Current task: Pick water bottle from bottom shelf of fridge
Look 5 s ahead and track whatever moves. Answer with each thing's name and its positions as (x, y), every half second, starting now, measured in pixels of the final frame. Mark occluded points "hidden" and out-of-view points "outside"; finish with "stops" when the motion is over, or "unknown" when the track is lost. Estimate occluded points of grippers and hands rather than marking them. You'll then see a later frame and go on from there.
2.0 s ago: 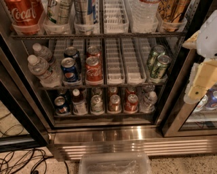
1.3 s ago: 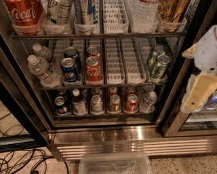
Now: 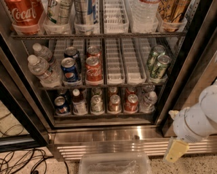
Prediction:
robot gripper: (167, 161) (166, 168) (163, 170) (157, 161) (152, 153) (147, 148) (143, 143) (142, 143) (140, 140) (138, 137) (134, 133)

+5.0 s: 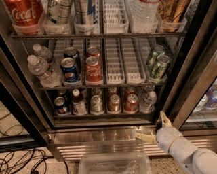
robot gripper: (134, 133) (131, 129) (131, 126) (133, 122) (132, 120) (131, 119) (129, 118) (132, 113) (135, 111) (137, 110) (139, 108)

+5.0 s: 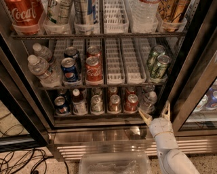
robot gripper: (139, 108) (138, 108) (136, 110) (136, 112) (136, 111) (139, 108) (141, 106) (140, 105) (139, 102) (139, 101) (139, 100)

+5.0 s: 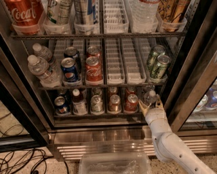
clear water bottle: (149, 101) (148, 100) (148, 99) (148, 99) (149, 99) (149, 100) (149, 101) (152, 105) (156, 110) (157, 112) (157, 113)
clear water bottle: (146, 93) (146, 93) (146, 93) (146, 93) (146, 93) (146, 93) (146, 93) (148, 95) (149, 99) (149, 101) (149, 101)
robot gripper: (139, 100) (139, 99) (140, 99) (140, 99) (140, 99) (140, 99) (140, 100) (144, 106) (148, 110) (148, 112) (148, 113)

